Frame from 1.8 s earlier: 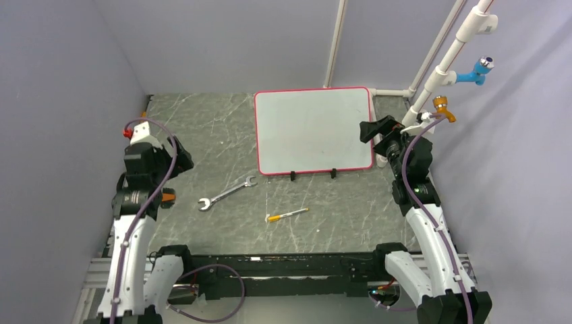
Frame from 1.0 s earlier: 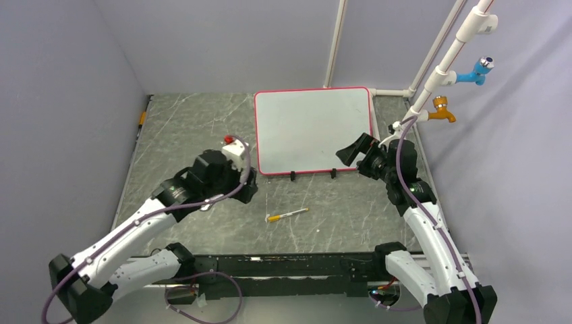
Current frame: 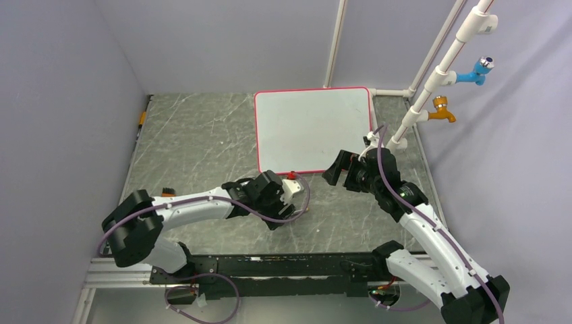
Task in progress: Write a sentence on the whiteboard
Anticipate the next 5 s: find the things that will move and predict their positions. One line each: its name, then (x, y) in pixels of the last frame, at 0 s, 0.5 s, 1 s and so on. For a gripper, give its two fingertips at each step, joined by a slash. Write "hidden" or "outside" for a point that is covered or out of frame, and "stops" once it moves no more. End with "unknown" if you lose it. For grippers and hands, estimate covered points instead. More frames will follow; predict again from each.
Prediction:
white marker pen: (291, 214) (291, 214) (296, 198) (299, 184) (299, 176) (299, 178) (299, 181) hidden hidden hidden hidden
robot's left gripper: (273, 208)/(284, 224) (277, 213)/(283, 225) (283, 214)/(283, 214) (293, 189)/(293, 189) (279, 183)/(279, 184) (280, 182)/(280, 182) (282, 185)/(282, 185) (283, 187)/(283, 188) stops
robot's right gripper: (324, 174)/(346, 179) (325, 176)/(347, 181) (324, 180)/(347, 185) (317, 178)/(337, 183) (305, 177)/(316, 174) (300, 177)/(305, 174) (294, 184)/(297, 182) (290, 186)/(292, 186) (289, 191)/(291, 190) stops

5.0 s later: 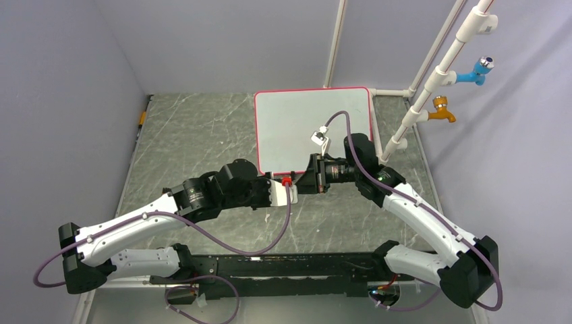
robot's left gripper: (281, 190)/(282, 190) (282, 190)/(282, 190) (281, 190)/(281, 190) (281, 188)/(281, 189) (280, 188)/(280, 188) (280, 188)/(280, 188) (280, 188)/(280, 188) (280, 188)/(280, 189) (274, 174)/(280, 197) (262, 155)/(268, 175) (268, 158)/(270, 179)
robot's right gripper: (289, 191)/(291, 191) (288, 188)/(290, 188) (286, 187)/(288, 187) (286, 186)/(287, 186) (284, 187)/(286, 187) (284, 187)/(286, 187) (283, 187)/(285, 187) (284, 187)/(285, 187) (284, 188)/(285, 187) (296, 172)/(296, 171) (294, 164)/(295, 163)

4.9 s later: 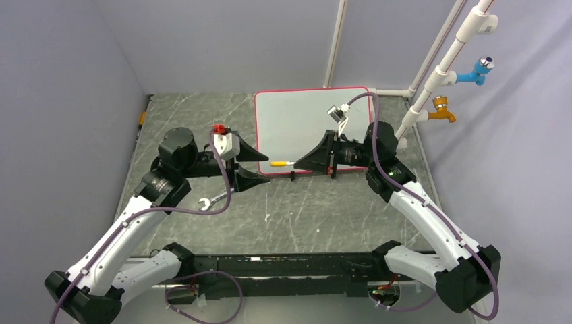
white marker pen: (297, 163) (295, 163) (293, 162) (292, 163) (294, 165) (300, 166) (308, 157) (317, 137) (322, 120) (325, 114) (330, 123)
orange marker cap: (278, 164) (276, 165) (275, 164) (274, 164) (275, 166) (271, 161) (262, 155) (249, 171) (239, 195) (238, 209) (240, 212)
robot's left gripper: (268, 159)/(270, 179) (270, 157)/(271, 176) (272, 164)/(272, 167) (271, 165)/(271, 166) (272, 166)/(272, 167) (267, 162)/(267, 162) (262, 155)/(262, 156) (247, 169)/(248, 170) (238, 197)/(238, 197) (238, 210)/(238, 210) (241, 213)/(242, 213)
robot's right gripper: (294, 164)/(295, 163) (294, 164)/(293, 163) (291, 164)/(291, 163) (291, 164)/(291, 163) (293, 165)/(293, 165) (300, 163)/(300, 163) (305, 168)/(305, 167) (315, 137)/(316, 138) (324, 115)/(323, 116) (325, 113)/(324, 115) (330, 121)/(330, 122)

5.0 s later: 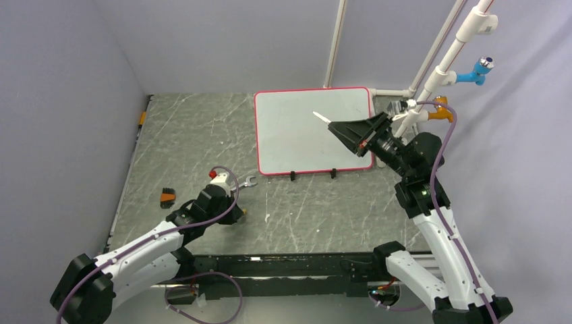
white marker pen: (331, 124) (332, 127) (333, 128) (333, 143) (336, 156) (335, 162) (333, 163) stops
robot's left gripper: (242, 213)/(242, 213) (235, 215)/(244, 214) (225, 212)/(248, 211) (230, 178)/(254, 182) (240, 157)/(255, 159) (251, 157)/(260, 160) (254, 145)/(260, 146) (261, 142)/(261, 142) (262, 149)/(262, 149) (259, 159)/(260, 159) (258, 168)/(259, 168)
robot's right gripper: (331, 123)/(330, 125) (332, 129)/(332, 130) (333, 129)/(333, 130) (332, 142)/(333, 142) (335, 157)/(337, 158) (332, 163)/(334, 163) (330, 164)/(332, 164) (329, 163)/(330, 163) (329, 163)/(331, 163) (331, 164)/(332, 164) (331, 167)/(332, 167)

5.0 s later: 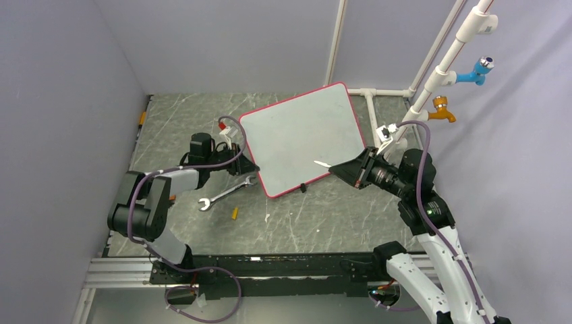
red-framed whiteboard: (305, 138) (305, 139) (305, 139) (305, 139) (305, 139) (305, 139) (305, 139) (305, 139) (305, 139) (305, 141) (310, 150)
robot's left gripper: (258, 168)/(259, 168) (252, 165)/(261, 168) (241, 136)/(253, 140) (224, 100)/(239, 106) (230, 85)/(238, 88) (239, 91)/(244, 91) (248, 101)/(252, 101) (258, 104)/(261, 104) (266, 108)/(268, 109) (274, 115)/(274, 115) (281, 123)/(281, 123)

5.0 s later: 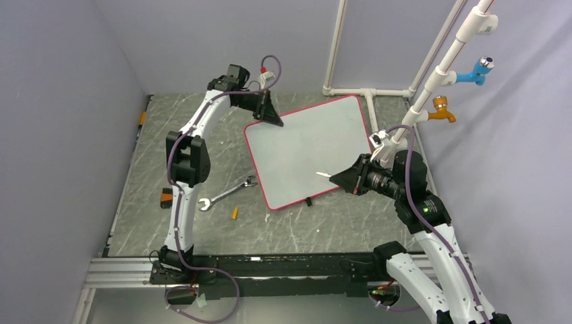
white marker pen: (333, 177) (333, 177) (333, 179) (332, 181) (331, 180) (330, 180) (330, 179) (327, 173) (309, 167) hidden hidden
robot's left gripper: (283, 125)/(283, 125) (286, 132)/(290, 134) (282, 134)/(290, 139) (272, 128)/(278, 131) (275, 131)/(279, 133) (278, 138)/(280, 139) (283, 139)/(284, 139) (285, 142)/(285, 142) stops
robot's right gripper: (331, 177)/(333, 177) (332, 178)/(333, 178) (332, 179)/(333, 179) (330, 181)/(331, 181) (328, 180)/(330, 180) (329, 180)/(330, 180) (329, 180)/(330, 179) (326, 173)/(327, 172) (305, 166)/(307, 165) (283, 160)/(285, 158) (276, 157)/(278, 156)

